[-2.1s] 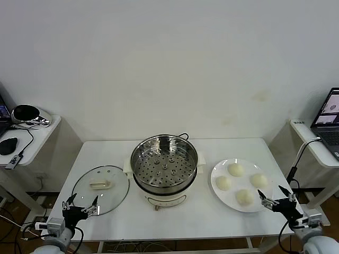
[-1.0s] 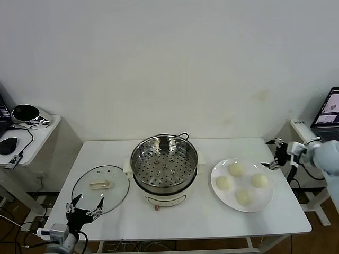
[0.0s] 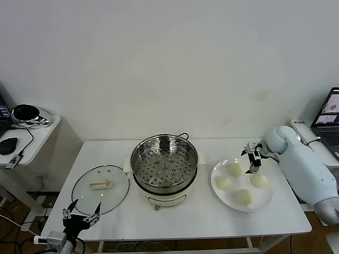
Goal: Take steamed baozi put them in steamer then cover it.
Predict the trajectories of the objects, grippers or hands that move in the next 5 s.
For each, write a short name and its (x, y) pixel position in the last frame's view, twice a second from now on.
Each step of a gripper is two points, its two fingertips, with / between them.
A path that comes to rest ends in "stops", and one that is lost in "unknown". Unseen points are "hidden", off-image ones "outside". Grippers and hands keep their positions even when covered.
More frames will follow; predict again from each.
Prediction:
white steamed baozi: (236, 169) (236, 169) (236, 169) (235, 165) (234, 157) (234, 149) (204, 127) (179, 134) (167, 141) (164, 148) (164, 150)
robot's right gripper: (243, 157)/(246, 174) (238, 161)/(241, 177) (236, 162)/(239, 178) (237, 164)/(239, 177) (239, 163)/(241, 173) (232, 140)/(234, 151) (193, 120)/(200, 130) (171, 133)/(183, 139) (161, 141)/(173, 144) (159, 148)/(171, 151) (159, 150)/(171, 154)

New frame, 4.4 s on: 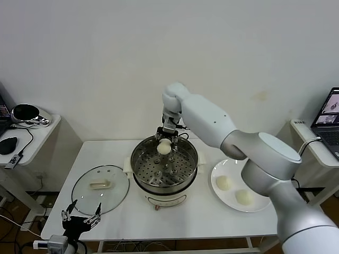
robot's left gripper: (77, 200)/(101, 203) (80, 200)/(104, 203) (81, 200)/(104, 203) (82, 201)/(105, 203) (85, 199)/(108, 202) (86, 201)/(109, 204) (85, 204)/(108, 207) (86, 206)/(109, 209) (86, 207)/(109, 210) stops
robot's right gripper: (160, 147)/(172, 150) (159, 150)/(170, 153) (154, 144)/(172, 151) (165, 117)/(179, 132) (216, 121)/(223, 140) (236, 148)/(240, 167) (229, 164)/(233, 182) (226, 170)/(230, 188) (224, 173)/(228, 190) (225, 174)/(228, 191) (226, 177)/(228, 190)

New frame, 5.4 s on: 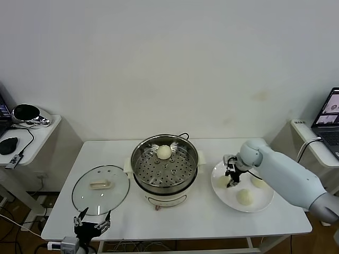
white steamed baozi: (225, 181) (223, 163) (211, 153) (184, 156) (157, 159) (148, 165) (146, 166) stops
robot's left gripper: (89, 208)/(111, 211) (89, 203)/(112, 207) (84, 200)/(107, 203) (80, 198)/(104, 200) (81, 196)/(105, 198) (83, 197)/(106, 198) (83, 197)/(107, 199) (83, 197)/(106, 199) (85, 199)/(108, 201) (85, 204)/(109, 206) (85, 209)/(108, 211)
robot's right gripper: (228, 177)/(229, 187) (232, 160)/(234, 169) (209, 141)/(211, 152) (172, 143)/(174, 153) (154, 155)/(156, 164) (150, 162)/(152, 171) (147, 159)/(149, 173) (152, 147)/(156, 165) (195, 136)/(201, 155) (235, 159)/(241, 179) (246, 179)/(252, 198)

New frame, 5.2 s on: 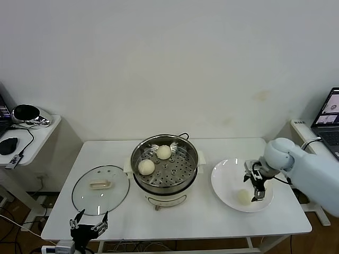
white steamed baozi: (245, 197) (245, 197) (245, 197) (245, 196) (240, 183) (226, 156) (201, 155) (177, 153) (164, 165) (163, 177) (164, 178)
robot's left gripper: (85, 210)/(108, 211) (85, 211)/(107, 213) (85, 211)/(108, 212) (85, 211)/(107, 212) (86, 209)/(108, 211) (81, 205)/(104, 206) (79, 203)/(102, 203) (74, 201)/(98, 200) stops
robot's right gripper: (246, 183)/(253, 202) (245, 187)/(251, 205) (244, 188)/(249, 206) (244, 191)/(247, 204) (246, 184)/(249, 194) (225, 152)/(228, 162) (185, 136)/(194, 145) (167, 148)/(179, 151) (158, 169)/(171, 168) (157, 181)/(170, 180) (158, 182)/(174, 181)

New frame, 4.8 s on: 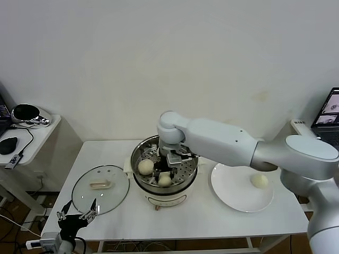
white steamed baozi: (260, 180) (260, 180) (260, 180) (260, 180) (260, 180) (260, 180) (260, 180) (260, 180) (260, 178) (251, 166) (230, 157)
robot's left gripper: (72, 200)/(96, 199) (73, 200)/(97, 199) (77, 198)/(101, 198) (82, 201)/(105, 201) (83, 204)/(106, 204) (83, 206)/(106, 206) (82, 208)/(105, 208) (83, 208)/(105, 209) (83, 208)/(106, 209) (84, 204)/(106, 205) (81, 201)/(104, 202)
robot's right gripper: (159, 183)/(171, 182) (154, 173)/(176, 173) (177, 144)/(196, 155) (232, 139)/(241, 157) (256, 156)/(261, 174) (262, 166)/(266, 184) (260, 170)/(264, 187) (259, 173)/(263, 189) (260, 175)/(263, 185) (258, 164)/(260, 174) (228, 141)/(230, 153)

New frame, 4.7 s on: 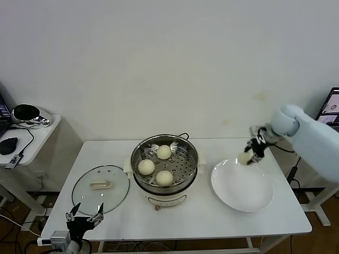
white steamed baozi: (245, 158) (220, 156) (196, 155) (180, 156) (181, 160) stops
robot's left gripper: (82, 203)/(104, 203) (80, 199)/(103, 200) (78, 196)/(101, 196) (77, 196)/(100, 195) (78, 196)/(101, 196) (78, 197)/(101, 196) (81, 197)/(104, 197) (84, 196)/(107, 195) (84, 192)/(107, 192) (76, 181)/(100, 187) (83, 173)/(96, 183)
robot's right gripper: (248, 155)/(250, 165) (214, 137)/(216, 148) (184, 141)/(187, 152) (180, 151)/(182, 161) (181, 155)/(184, 165) (182, 149)/(186, 166) (190, 134)/(192, 153) (221, 115)/(212, 134) (252, 122)/(233, 133) (270, 163)/(249, 164) (279, 177)/(258, 175)

